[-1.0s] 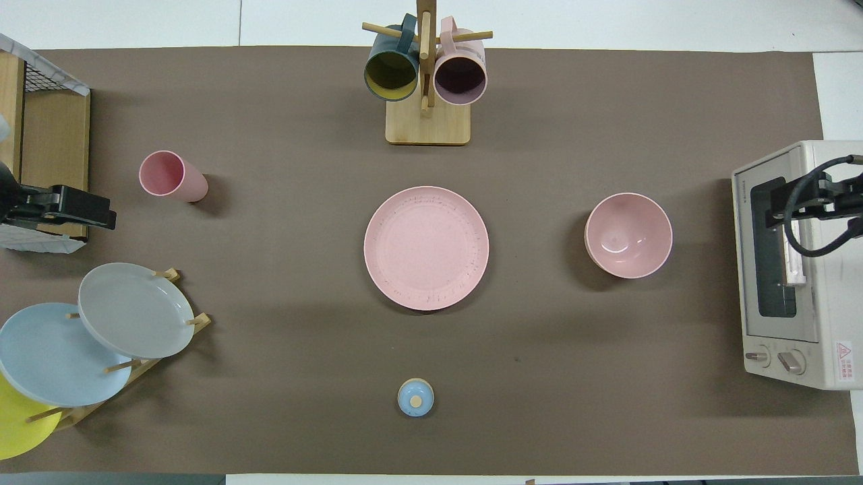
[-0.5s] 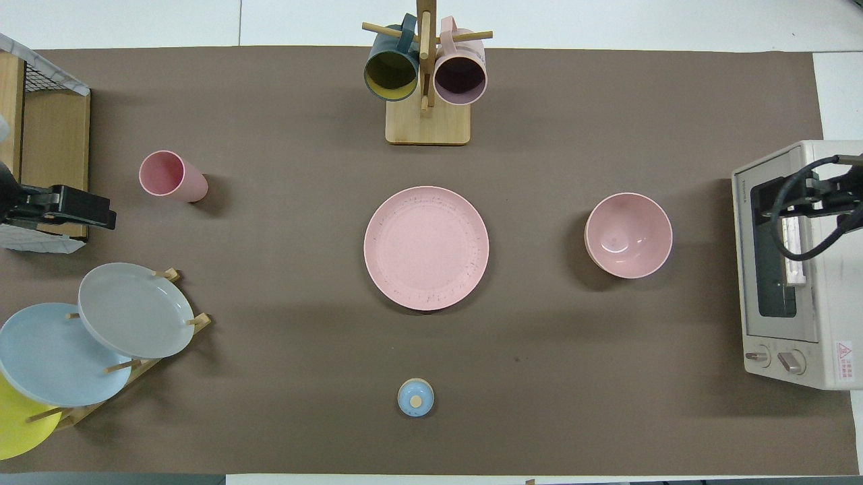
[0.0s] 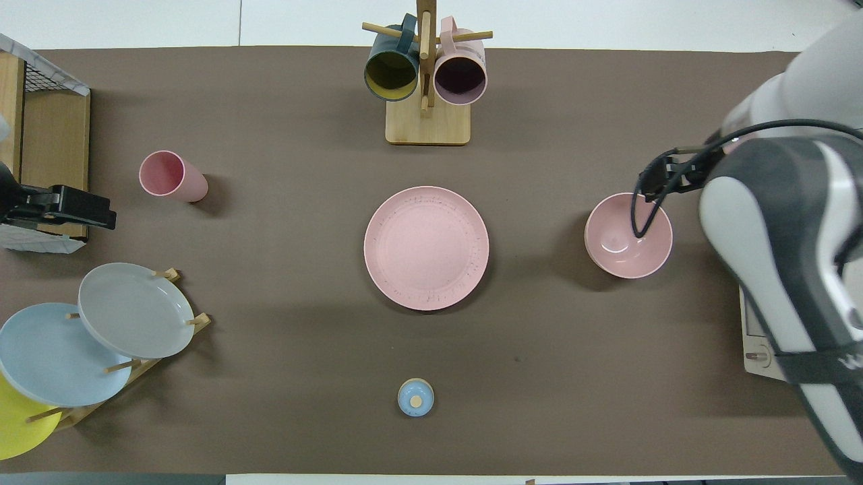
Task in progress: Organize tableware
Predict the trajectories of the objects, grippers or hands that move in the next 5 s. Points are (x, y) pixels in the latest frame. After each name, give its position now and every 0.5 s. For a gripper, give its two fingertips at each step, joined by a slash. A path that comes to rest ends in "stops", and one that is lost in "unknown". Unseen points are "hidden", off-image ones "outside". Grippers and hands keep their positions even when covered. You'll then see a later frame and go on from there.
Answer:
pink bowl: (628, 236) hidden (628, 236) (628, 236) (551, 240) (468, 244) (417, 261) (426, 251) stops
pink cup: (173, 176) (173, 176) (173, 176) (173, 176) (173, 176) (173, 176) (173, 176) (173, 176) (171, 175) (163, 168) (186, 161)
robot's left gripper: (106, 219)/(31, 219) (106, 219)/(31, 219) (109, 219)/(35, 219) (109, 219)/(34, 219) (108, 217)/(34, 217) (104, 207)/(29, 207) (150, 170)/(88, 172) (202, 159)/(151, 164) (212, 172)/(172, 177) (189, 178)/(187, 178) (182, 144)/(179, 145)
robot's right gripper: (711, 192)/(648, 195) (613, 211)/(561, 213) (597, 236)/(554, 239) (586, 246)/(582, 247) (555, 241)/(553, 241) (426, 254)/(423, 255) (377, 266)/(375, 266) (388, 255)/(386, 256) (389, 255)/(381, 255) (463, 210)/(415, 210) (674, 188)/(600, 193)

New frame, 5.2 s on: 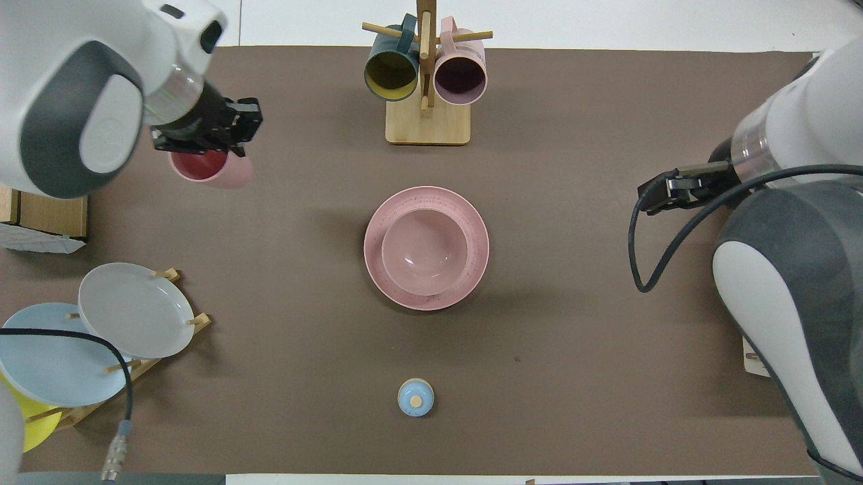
pink cup: (209, 158) (334, 204) hidden hidden hidden hidden hidden (425, 255) stops
robot's left gripper: (244, 150)/(241, 151) (360, 191)/(357, 192) (419, 208)/(417, 209) (444, 235)/(441, 236) (451, 248)/(448, 249) (450, 251)/(448, 251) (452, 227)/(411, 247) (284, 171)/(219, 202) (128, 202)/(54, 216) (131, 207)/(56, 216) (110, 235)/(29, 245)
robot's right gripper: (727, 203)/(654, 209) (765, 218)/(694, 219) (783, 216)/(714, 221) (797, 215)/(729, 223) (804, 215)/(736, 223) (807, 220)/(738, 228) (818, 228)/(748, 235) (817, 228)/(747, 235) (825, 227)/(753, 234) stops

